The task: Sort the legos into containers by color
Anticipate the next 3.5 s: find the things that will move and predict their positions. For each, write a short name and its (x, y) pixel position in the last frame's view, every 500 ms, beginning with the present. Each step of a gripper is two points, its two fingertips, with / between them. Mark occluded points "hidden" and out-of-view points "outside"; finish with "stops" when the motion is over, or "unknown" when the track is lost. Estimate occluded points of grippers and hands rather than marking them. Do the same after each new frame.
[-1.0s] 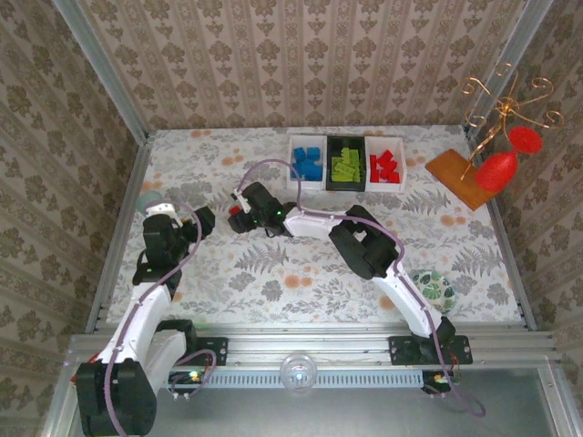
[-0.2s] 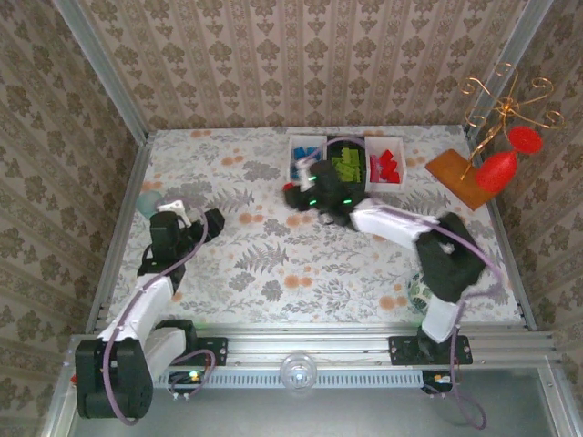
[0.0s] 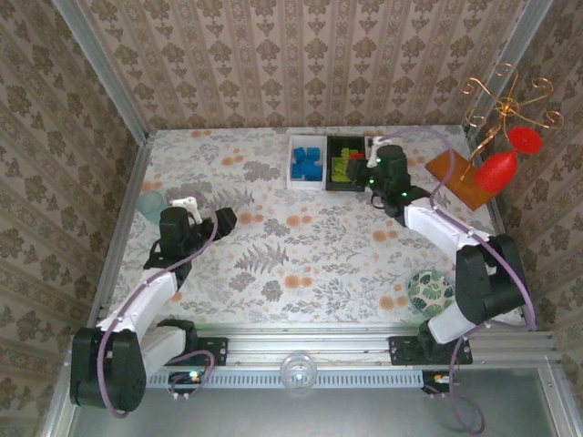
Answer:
red lego brick: (357, 157) hidden (376, 161) stops
robot's left gripper: (211, 218)/(232, 211) (226, 212)/(246, 208) (224, 213)/(245, 208) (172, 210)/(204, 201) (166, 206)/(199, 201) (177, 211)/(208, 210) (176, 206)/(207, 206) (175, 205)/(207, 205)
robot's right gripper: (349, 163)/(358, 164) (375, 153)/(385, 156) (369, 164)/(393, 167) (412, 194)/(450, 201) (417, 208)/(452, 214) (404, 204)/(438, 207) (396, 201)/(428, 203) (390, 202)/(421, 203)

